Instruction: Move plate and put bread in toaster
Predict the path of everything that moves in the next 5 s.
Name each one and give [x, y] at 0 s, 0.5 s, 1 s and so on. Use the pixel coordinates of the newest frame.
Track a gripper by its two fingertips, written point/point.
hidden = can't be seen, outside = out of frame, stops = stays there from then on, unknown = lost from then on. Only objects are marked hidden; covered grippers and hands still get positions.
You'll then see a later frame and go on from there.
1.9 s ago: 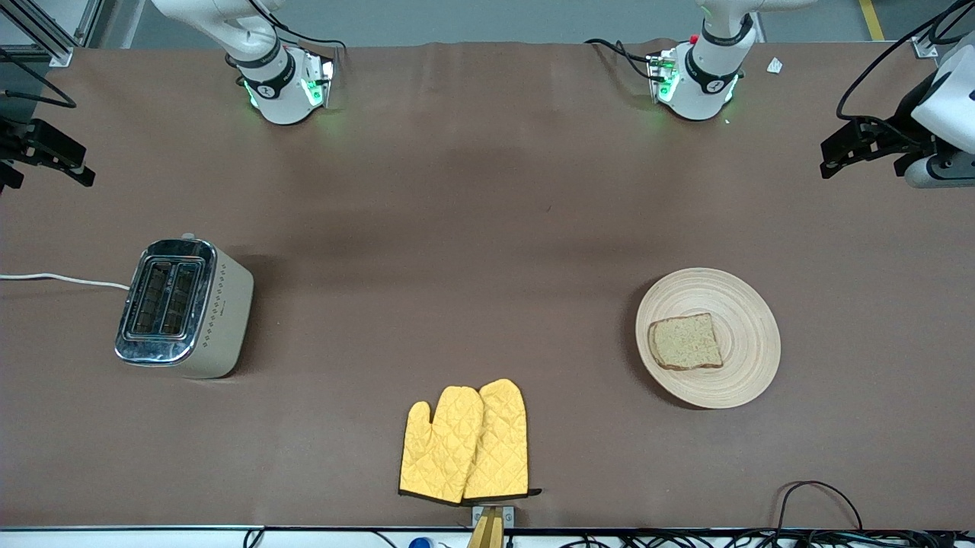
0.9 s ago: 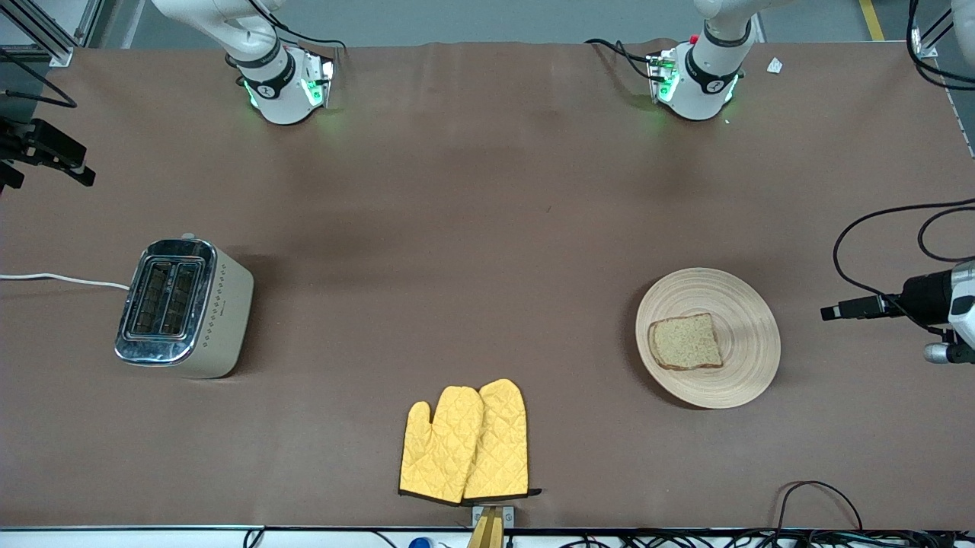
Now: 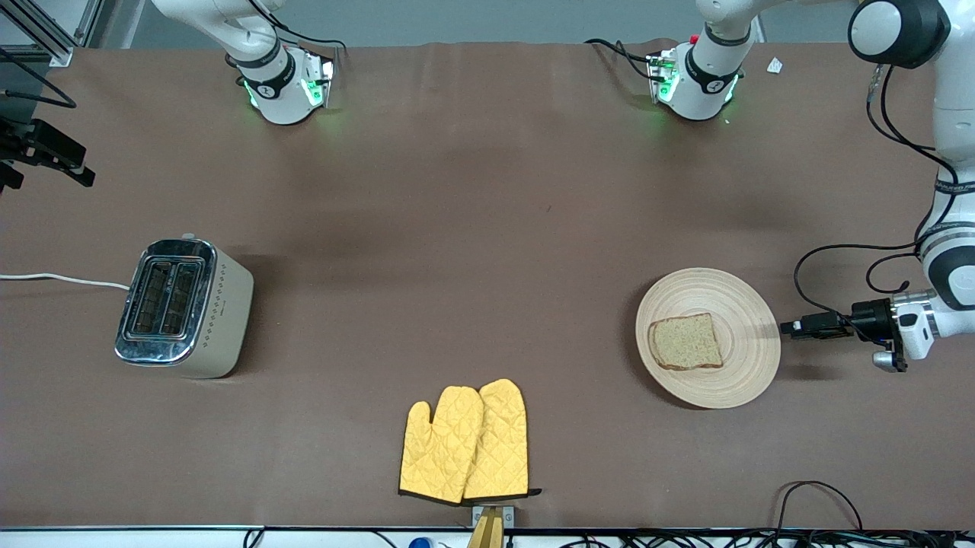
round wooden plate: [708, 338] [708, 338] [708, 338] [708, 338] [691, 340] [645, 331] [577, 315] [517, 302] [475, 289] stops
slice of bread: [686, 342] [686, 342] [686, 342] [685, 342] [667, 343] [620, 333] [552, 317] [494, 304] [452, 292] stops
robot's left gripper: [781, 330]/[791, 335] [771, 334]/[776, 337] [770, 336]/[773, 337] [767, 336]/[768, 336] [759, 337]/[759, 337] [714, 339]/[714, 340] [644, 322]/[645, 324] [571, 309]/[573, 311] [535, 294]/[536, 295] [531, 292]/[535, 293] [569, 322]/[583, 327]
robot's right gripper: [18, 180]/[86, 178] [17, 180]/[85, 179] [18, 180]/[85, 179] [18, 180]/[85, 179] [18, 180]/[86, 179] [19, 180]/[87, 179] [19, 180]/[87, 178] [18, 180]/[86, 178] [45, 186]/[110, 183] [195, 252]/[247, 250] [342, 288]/[382, 290]

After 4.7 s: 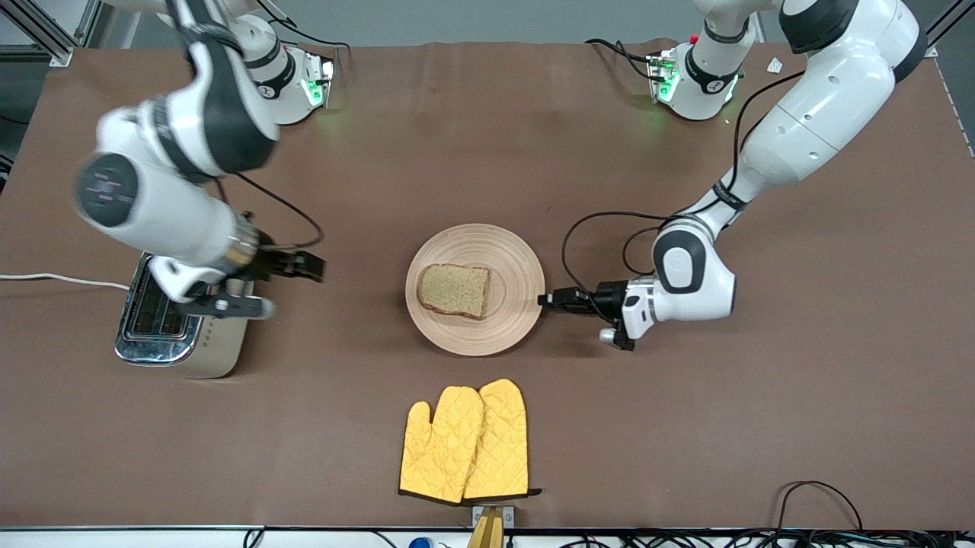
slice of bread: [454, 291] [454, 291] [454, 291] [455, 291] [456, 291] [389, 289] [302, 282] [185, 265] [128, 275] [142, 285] [152, 292]
robot's left gripper: [537, 300]/[546, 304] [616, 336]/[630, 340] [711, 344]/[736, 346] [767, 314]/[811, 314] [805, 260]/[862, 260] [811, 235]/[875, 235] [810, 195]/[876, 194] [774, 167]/[838, 161] [778, 171]/[841, 165] stops
robot's right gripper: [264, 273]/[313, 275] [382, 291]/[413, 292] [412, 286]/[436, 288] [416, 288]/[437, 291] [426, 287]/[429, 288] [391, 284]/[395, 285] [260, 281]/[264, 281] [165, 277]/[170, 277] [95, 283]/[101, 284] [111, 291]/[116, 291] [143, 302]/[154, 303]

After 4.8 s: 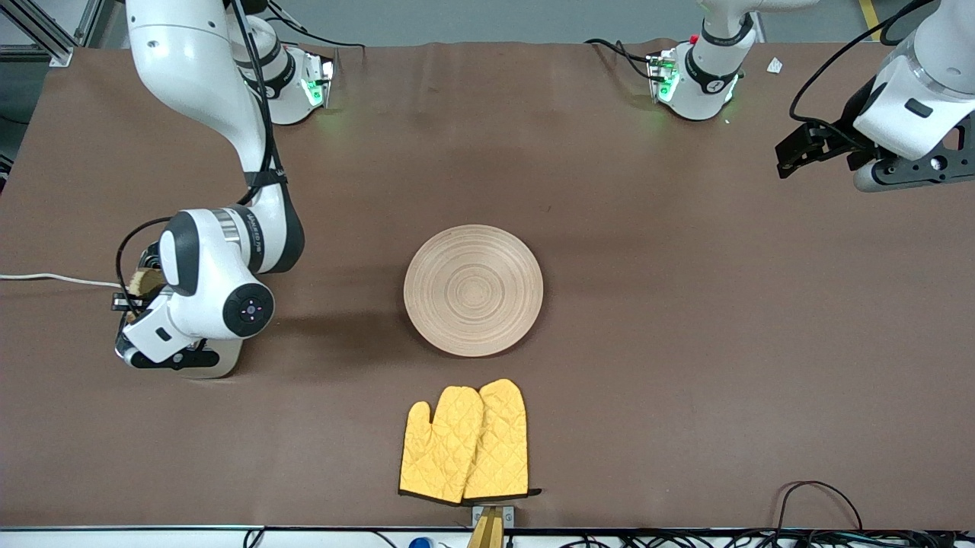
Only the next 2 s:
robot's left gripper: [782, 172]/[846, 165] [782, 172]/[846, 165] [782, 170]/[846, 165] [786, 169]/[851, 166] [800, 172]/[865, 170]
robot's right gripper: [128, 301]/[132, 301] [141, 299]/[179, 303] [89, 277]/[148, 280] [43, 233]/[102, 234] [32, 212]/[90, 212]

